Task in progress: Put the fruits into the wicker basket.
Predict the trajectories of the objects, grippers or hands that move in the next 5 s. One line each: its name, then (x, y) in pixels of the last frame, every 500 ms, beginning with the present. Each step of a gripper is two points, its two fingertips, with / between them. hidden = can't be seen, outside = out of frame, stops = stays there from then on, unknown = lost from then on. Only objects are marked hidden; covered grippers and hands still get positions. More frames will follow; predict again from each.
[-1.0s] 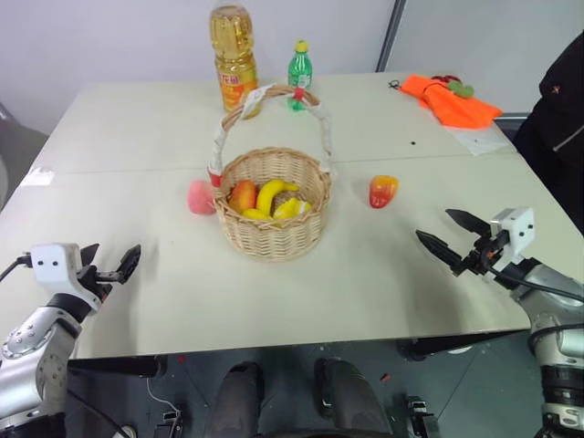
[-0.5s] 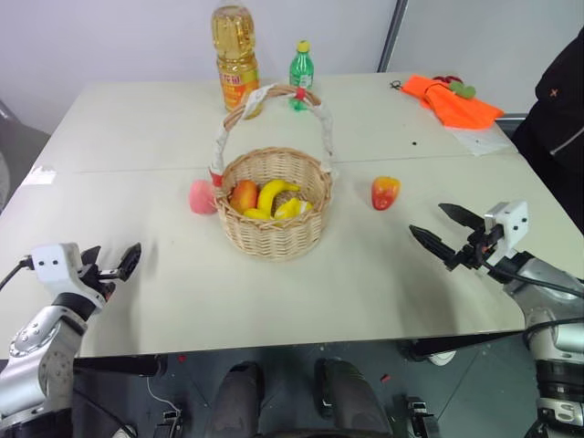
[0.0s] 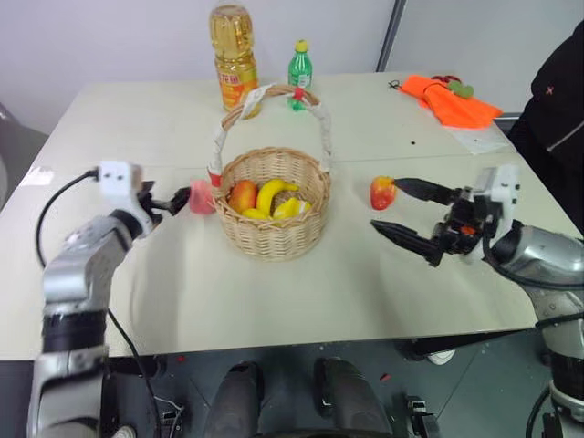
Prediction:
pink peach: (203, 197) (199, 197) (156, 196) (201, 199) (245, 202) (272, 203) (266, 201) (268, 201) (272, 201) (263, 201) (266, 200)
red and yellow mango: (383, 192) (383, 192) (383, 192) (383, 192) (383, 192) (383, 192) (383, 192) (383, 192) (388, 184) (280, 191) (269, 197)
wicker basket: (273, 186) (273, 186) (273, 186) (262, 195) (252, 203) (245, 208) (240, 204) (239, 202) (242, 202) (231, 200) (232, 200)
left gripper: (155, 182)/(190, 187) (189, 188)/(214, 201) (141, 180)/(178, 192) (182, 186)/(214, 208) (223, 193)/(251, 224) (249, 194)/(275, 230) (270, 181)/(296, 223) (263, 201)/(286, 241) (205, 208)/(233, 242) (168, 210)/(196, 234) (169, 213)/(197, 237)
right gripper: (370, 221)/(392, 182) (326, 245)/(341, 191) (333, 240)/(349, 187) (348, 219)/(367, 184) (363, 199)/(384, 181) (365, 189)/(390, 180) (364, 187)/(389, 180) (360, 186)/(385, 179) (370, 183)/(395, 176) (261, 203)/(286, 172) (262, 190)/(289, 165)

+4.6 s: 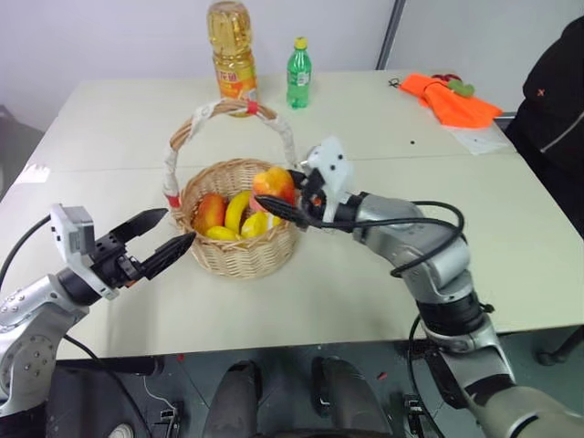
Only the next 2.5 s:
pink peach: (267, 201) (265, 200) (263, 200) (333, 183) (421, 162) (421, 161)
red and yellow mango: (274, 189) (268, 199) (262, 210) (336, 190) (429, 165) (430, 164)
wicker basket: (235, 200) (232, 200) (229, 200) (308, 175) (407, 145) (407, 145)
left gripper: (169, 210)/(196, 233) (169, 214)/(197, 238) (170, 217)/(197, 244) (184, 210)/(211, 236) (201, 203)/(228, 228) (173, 215)/(204, 232)
right gripper: (255, 197)/(281, 171) (263, 188)/(291, 164) (272, 179)/(301, 157) (356, 150)/(377, 139) (463, 131)/(474, 125) (461, 157)/(494, 151)

